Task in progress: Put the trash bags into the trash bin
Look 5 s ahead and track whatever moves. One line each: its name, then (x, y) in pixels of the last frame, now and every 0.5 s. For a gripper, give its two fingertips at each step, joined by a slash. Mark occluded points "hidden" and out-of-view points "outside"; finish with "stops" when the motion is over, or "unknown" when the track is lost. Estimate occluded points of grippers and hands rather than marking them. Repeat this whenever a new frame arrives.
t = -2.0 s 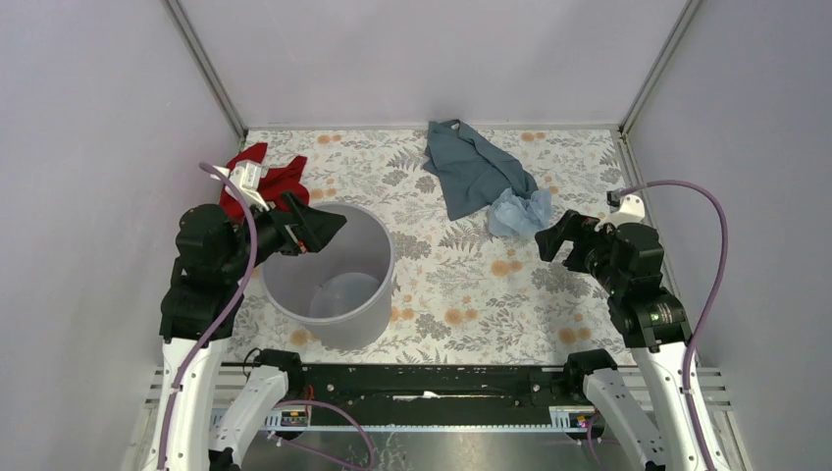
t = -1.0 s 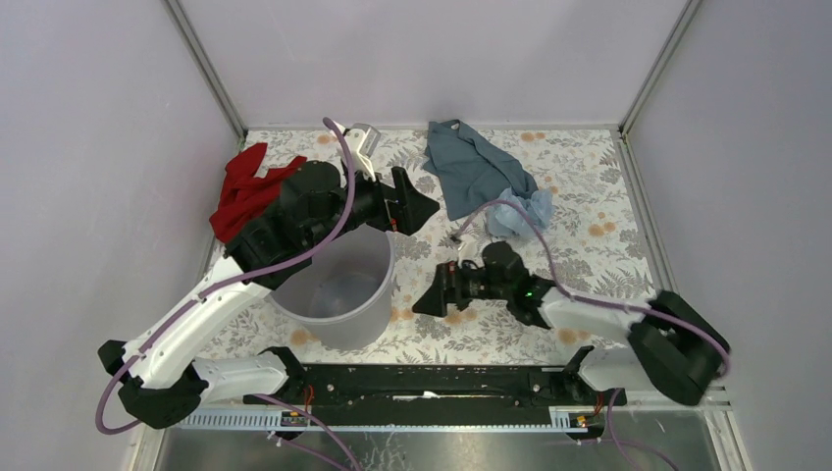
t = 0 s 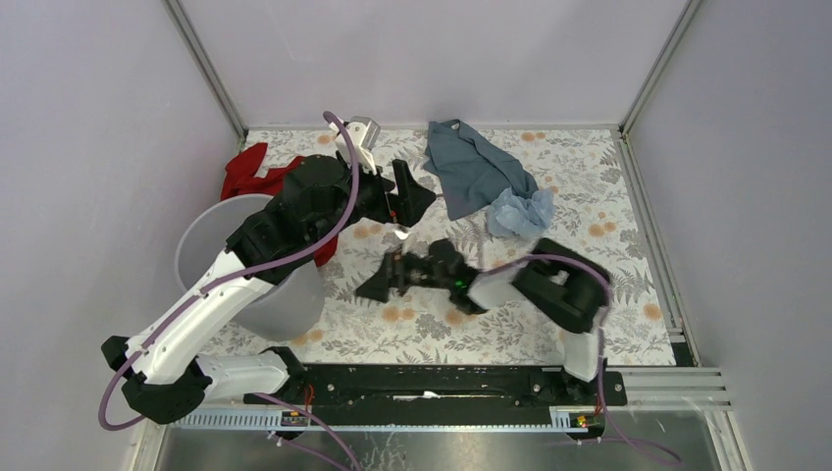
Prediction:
light blue plastic bag: (519, 213) (519, 213) (517, 215) (508, 216) (494, 260) (489, 272) (469, 258) (466, 253) (427, 244) (406, 250) (407, 256)
robot's left gripper: (396, 184)/(433, 193) (433, 172)/(470, 180) (443, 202)/(475, 212) (451, 212)/(482, 220) (463, 229)/(489, 234) (469, 246)/(471, 246) (432, 223)/(432, 223) (423, 222)/(423, 222) (402, 205)/(402, 205) (407, 223)/(407, 223) (411, 225)/(411, 225)
robot's right gripper: (355, 290)/(369, 280) (485, 227)/(519, 233) (529, 211)/(558, 225) (524, 220)/(524, 220) (512, 257)/(512, 257) (511, 271)/(511, 271) (517, 275)/(517, 275) (524, 264)/(524, 264) (497, 274)/(517, 275) (434, 304)/(464, 278) (412, 271)/(444, 248)

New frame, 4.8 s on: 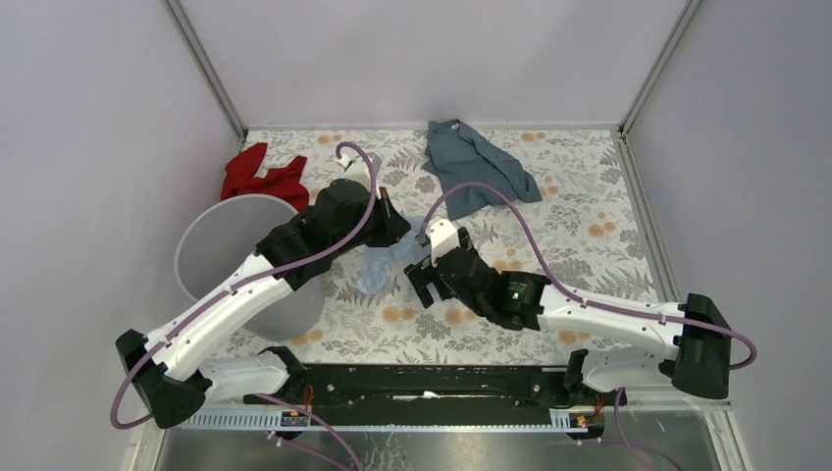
light blue plastic bag: (402, 254) (418, 260) (427, 279) (432, 287) (435, 290) (424, 282) (415, 249) (419, 239) (417, 217) (422, 226) (426, 237)
robot's left gripper: (408, 224)/(408, 224) (399, 229)/(428, 229) (366, 235)/(399, 233) (355, 239)/(383, 237) (373, 259)/(402, 260) (364, 258)/(364, 258) (340, 196)/(340, 196) (401, 180)/(401, 180) (394, 125)/(394, 125) (458, 214)/(458, 214) (446, 293)/(446, 293)
robot's right gripper: (416, 280)/(449, 255) (429, 246)/(429, 246) (441, 270)/(441, 270) (447, 279)/(447, 279) (446, 280)/(446, 280) (457, 280)/(457, 280) (463, 275)/(468, 273) (478, 275)/(511, 271) (475, 273)/(508, 272) (502, 255)/(539, 258) (485, 267)/(516, 268)

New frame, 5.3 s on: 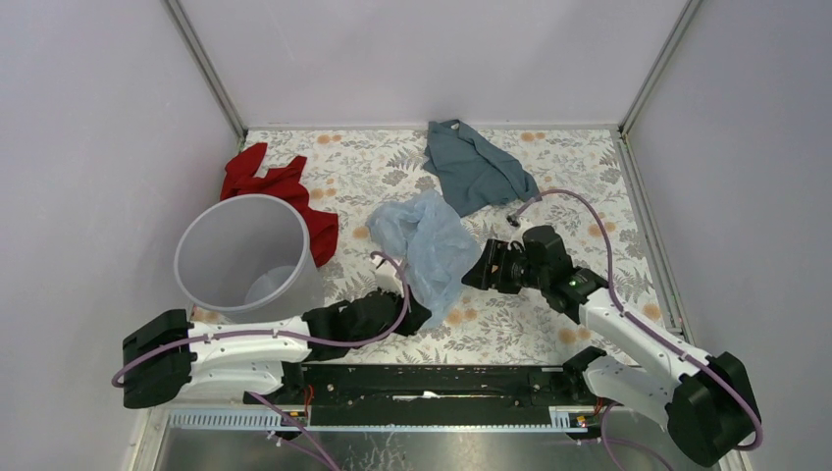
light blue plastic bag: (426, 247) (425, 247) (425, 248) (424, 250) (446, 252) (480, 254) (487, 259) (490, 259) (478, 216) (466, 119) (466, 132)
robot's left gripper: (430, 310)/(430, 310) (440, 309)/(440, 309) (442, 313)/(442, 313) (443, 313)/(443, 313) (433, 314)/(452, 318) (390, 250)/(425, 247) (399, 247)/(418, 247) (412, 255)/(424, 255) (413, 160)/(413, 160) (340, 127)/(340, 127) (415, 96)/(415, 96)
robot's right gripper: (462, 279)/(481, 282) (443, 276)/(455, 295) (445, 265)/(451, 281) (443, 275)/(451, 291) (453, 276)/(453, 276) (517, 271)/(517, 271) (532, 268)/(532, 268) (532, 269)/(532, 269) (524, 173)/(524, 173) (527, 142)/(527, 142) (517, 75)/(517, 75)

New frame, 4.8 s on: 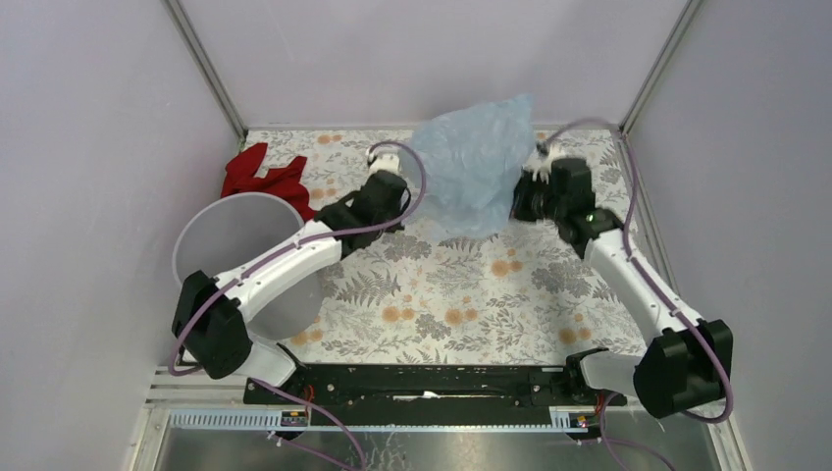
light blue plastic bag: (471, 168) (459, 79) (452, 200) (451, 183) (452, 163) (443, 183) (425, 281) (437, 289) (444, 278) stops
robot's left gripper: (392, 211)/(392, 211) (376, 124)/(376, 124) (398, 141)/(398, 141) (386, 246)/(386, 246) (354, 155)/(354, 155) (388, 209)/(388, 209) (439, 217)/(439, 217) (438, 208)/(438, 208) (450, 205)/(450, 205) (449, 198)/(449, 198) (451, 197)/(451, 197)
robot's right gripper: (497, 203)/(497, 203) (526, 135)/(526, 135) (530, 119)/(530, 119) (497, 247)/(497, 247) (543, 152)/(543, 152) (506, 201)/(506, 201) (476, 208)/(476, 208) (475, 209)/(475, 209) (461, 209)/(465, 207) (445, 231)/(460, 223) (444, 226)/(447, 224)

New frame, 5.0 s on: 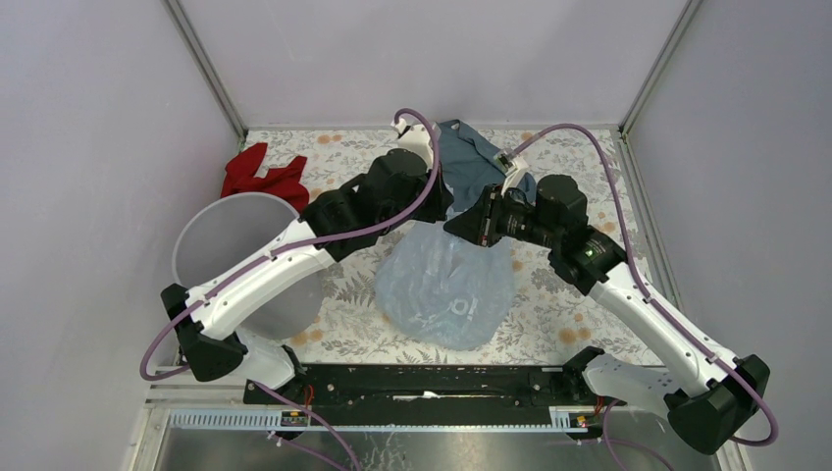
grey trash bin: (248, 264) (248, 264) (254, 264) (261, 264) (298, 257) (350, 244) (402, 232) (419, 228) stops
light blue plastic bag: (446, 281) (449, 273) (454, 272) (460, 271) (485, 267) (539, 261) (594, 254) (588, 230) (473, 135) (424, 140) (412, 184)
robot's left gripper: (450, 196)/(450, 196) (344, 198)/(390, 199) (279, 238)/(320, 228) (310, 235)/(317, 234) (364, 229)/(366, 229) (459, 229)/(461, 230) (469, 233)/(489, 240) (413, 215)/(451, 230) (324, 224)/(354, 234) (326, 219)/(359, 226) (326, 211)/(362, 213)
robot's right gripper: (444, 225)/(446, 225) (470, 215)/(470, 215) (478, 213)/(478, 213) (484, 214)/(484, 214) (508, 206)/(508, 206) (585, 191)/(585, 191) (621, 196)/(621, 196) (594, 134)/(594, 134) (402, 42)/(402, 42) (529, 38)/(529, 38) (478, 123)/(478, 123)

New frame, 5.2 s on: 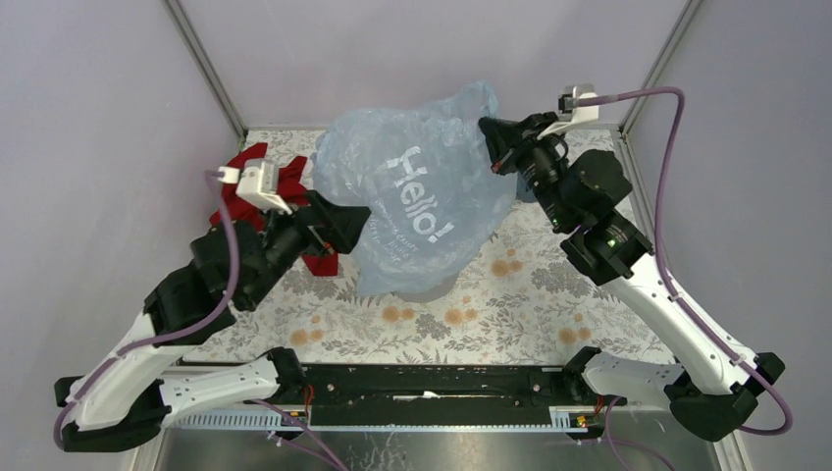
light blue plastic bag: (411, 190) (461, 182) (438, 192) (438, 187) (440, 179) (442, 175) (440, 181) (440, 186) (442, 185) (438, 187) (435, 198)
robot's left gripper: (332, 208)/(370, 208) (337, 211)/(378, 210) (326, 231)/(365, 232) (424, 235)/(450, 255) (450, 222)/(474, 231) (409, 212)/(409, 212) (404, 227)/(404, 227) (390, 224)/(420, 231) (435, 207)/(468, 219) (415, 221)/(427, 223) (407, 226)/(441, 237)
robot's right gripper: (483, 118)/(483, 118) (492, 92)/(492, 92) (423, 94)/(423, 94) (402, 86)/(402, 86) (403, 85)/(403, 85) (398, 89)/(398, 89) (394, 140)/(394, 140) (408, 149)/(408, 149) (416, 136)/(416, 136) (423, 140)/(423, 140) (423, 164)/(423, 164)

